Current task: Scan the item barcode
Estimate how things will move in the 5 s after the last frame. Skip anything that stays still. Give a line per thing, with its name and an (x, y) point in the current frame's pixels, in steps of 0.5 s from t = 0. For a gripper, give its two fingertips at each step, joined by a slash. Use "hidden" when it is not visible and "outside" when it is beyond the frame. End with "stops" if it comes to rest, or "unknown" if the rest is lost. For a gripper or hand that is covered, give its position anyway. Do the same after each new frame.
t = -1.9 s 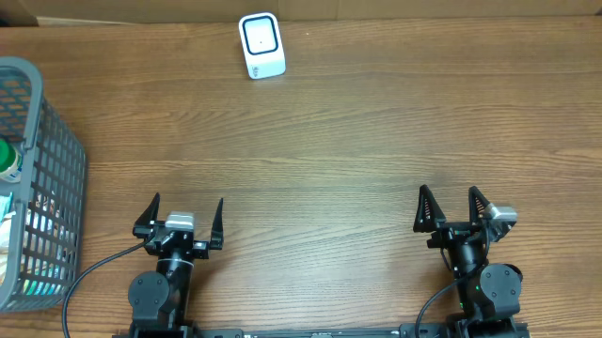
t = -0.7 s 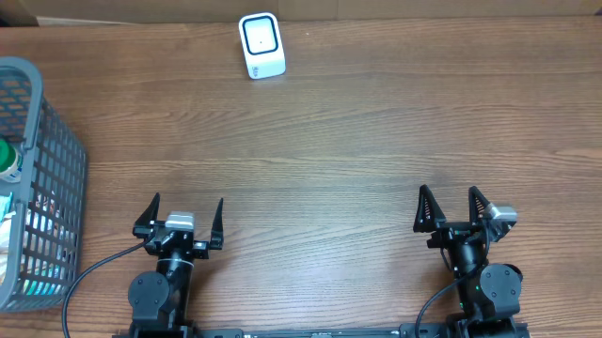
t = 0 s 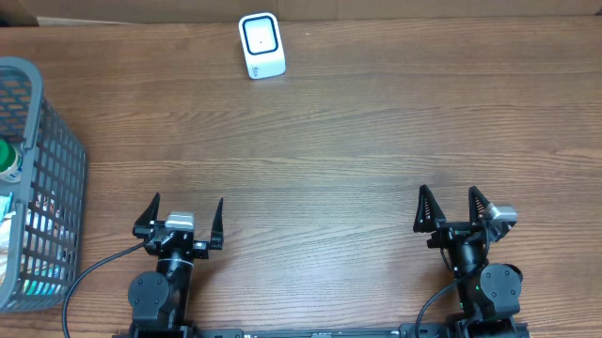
robot's left gripper: (161, 195)/(213, 200) (161, 195)/(213, 200) (161, 195)/(213, 200) (150, 192)/(206, 194) (139, 160)/(199, 163) (165, 109)/(217, 111) (34, 110)/(78, 73) outside outside (10, 270)/(28, 224) (24, 258)/(33, 231)

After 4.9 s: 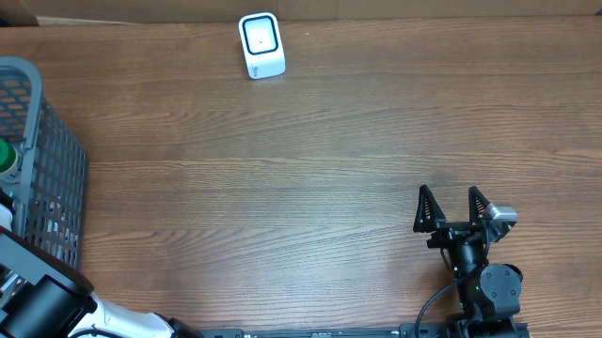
beige and brown snack pouch: (26, 222) (26, 222) (12, 207) (8, 146) (73, 130) (177, 159) (280, 188) (278, 192) (281, 190) (280, 200) (280, 200)
robot's left gripper: (21, 265)/(35, 225) (28, 247)/(29, 246) outside outside (103, 61)/(103, 61) (254, 142)/(254, 142) (278, 188)/(279, 188) (277, 193)/(278, 193) (278, 189)/(284, 189) (271, 182)/(302, 184) (259, 117)/(291, 117)

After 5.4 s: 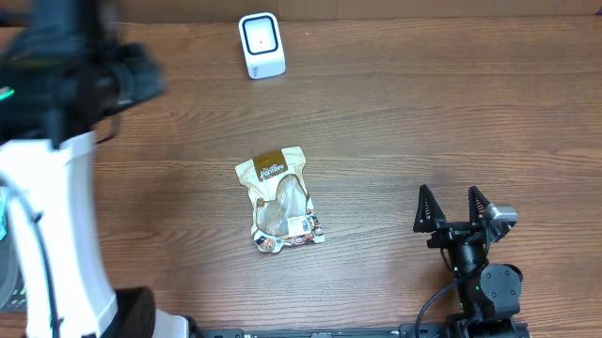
robot's left gripper: (110, 92)/(143, 75) outside outside outside/(6, 189) (30, 253)/(38, 236) (42, 271)/(52, 252) (45, 275)/(54, 258) (34, 273)/(43, 258) (35, 282)/(44, 265) (46, 290)/(54, 274) (47, 285)/(49, 283)

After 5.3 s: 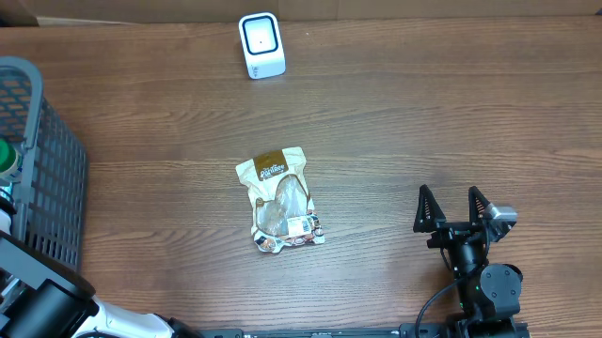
beige and brown snack pouch: (280, 200) (280, 200) (280, 200) (280, 200) (280, 200) (287, 200) (294, 199) (302, 199) stops
small teal tissue pack: hidden (2, 228) (34, 102) (193, 182) (223, 216) (233, 217) (238, 210) (243, 203) stops
robot's left gripper: (48, 282)/(48, 281) outside (51, 117)/(51, 117) (197, 174)/(197, 174) (224, 218)/(224, 218) (252, 206)/(253, 206) (235, 206)/(264, 204) (207, 139)/(235, 135) (31, 148)/(62, 121) outside outside

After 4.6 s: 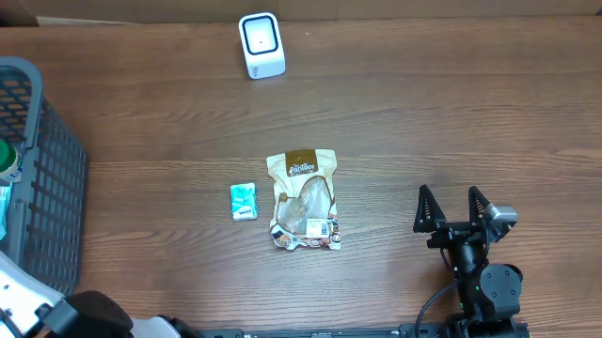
small orange tissue pack: hidden hidden hidden hidden hidden hidden hidden (166, 71) (350, 169) (349, 175) (349, 178)
robot's left gripper: outside outside outside/(3, 281) outside/(0, 282) (6, 297)/(6, 297) outside (9, 105)/(9, 105) (240, 115)/(240, 115) (341, 159)/(341, 159) (337, 169)/(361, 165) (303, 135)/(328, 134)

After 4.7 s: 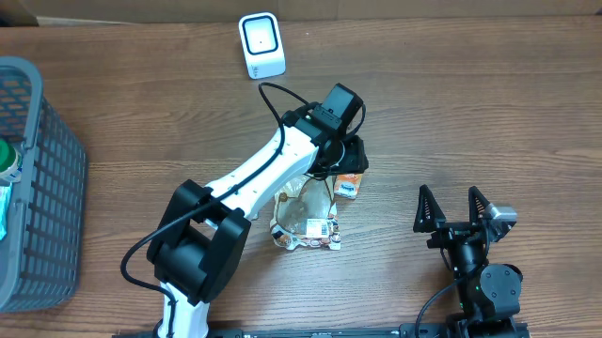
light blue plastic packet: (2, 210) (2, 210) (2, 210) (2, 210) (2, 210) hidden hidden hidden hidden (14, 207) (14, 207)
robot's left gripper: (335, 166)/(358, 164) (250, 91)/(280, 87) (15, 116)/(41, 90) outside outside outside/(12, 207) outside/(12, 210) outside outside outside outside

